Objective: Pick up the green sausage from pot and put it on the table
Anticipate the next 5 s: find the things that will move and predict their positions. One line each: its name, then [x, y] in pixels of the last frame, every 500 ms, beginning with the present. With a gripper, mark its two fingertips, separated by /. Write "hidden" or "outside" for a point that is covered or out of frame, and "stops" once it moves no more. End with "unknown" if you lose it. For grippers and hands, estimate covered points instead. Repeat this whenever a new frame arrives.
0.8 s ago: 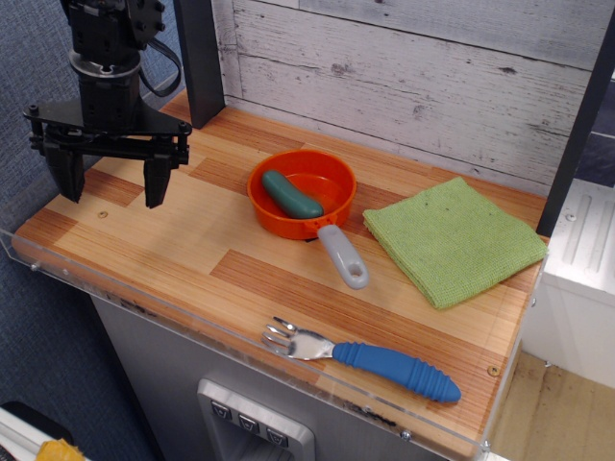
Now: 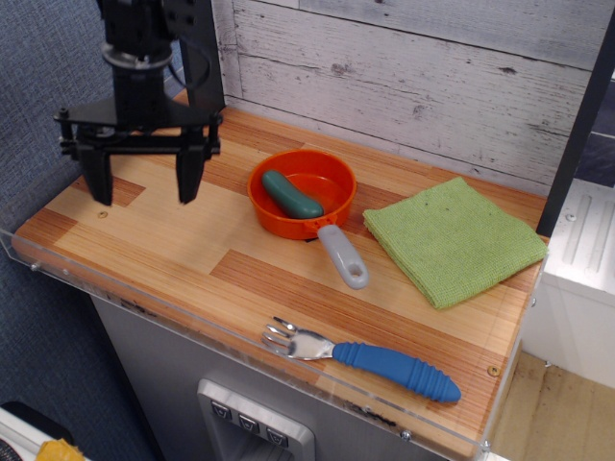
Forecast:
green sausage: [291, 196] [291, 196] [291, 196] [291, 196] [293, 196] [297, 195] [297, 194] [287, 169] [244, 143] [178, 156] [143, 190]
black robot gripper: [104, 204]/[186, 203] [179, 190]/[252, 174] [247, 193]/[308, 172] [264, 203]/[322, 180] [278, 212]/[328, 189] [287, 217]/[321, 200] [286, 217]/[318, 202] [276, 193]/[308, 176] [232, 167]/[264, 152] [162, 178]/[199, 169] [124, 212]/[163, 209]

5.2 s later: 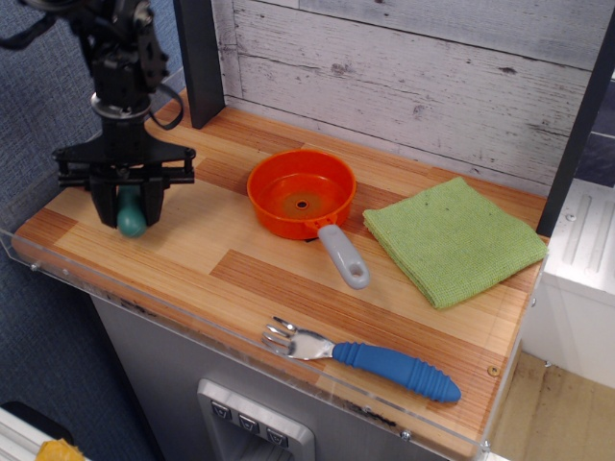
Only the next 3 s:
green sausage: [131, 206] [117, 212] stops
black robot gripper: [111, 227]/[150, 226] [97, 234]/[138, 232] [81, 231]/[138, 227] [76, 210]/[150, 208] [129, 167]/[209, 171] [214, 194]/[294, 208] [289, 223]/[377, 239]

